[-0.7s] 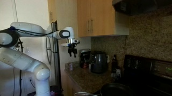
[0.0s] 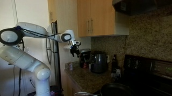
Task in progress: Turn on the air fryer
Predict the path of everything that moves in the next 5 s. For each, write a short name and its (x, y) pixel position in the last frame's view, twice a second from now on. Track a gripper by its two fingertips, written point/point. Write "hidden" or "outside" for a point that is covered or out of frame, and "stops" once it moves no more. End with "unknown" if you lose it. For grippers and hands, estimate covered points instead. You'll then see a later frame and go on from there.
black robot gripper: (74, 57)/(78, 57) (75, 57)/(80, 58) (80, 60)/(84, 60) (86, 63)/(91, 63) (87, 62)/(90, 62) (88, 62)/(90, 62) stops

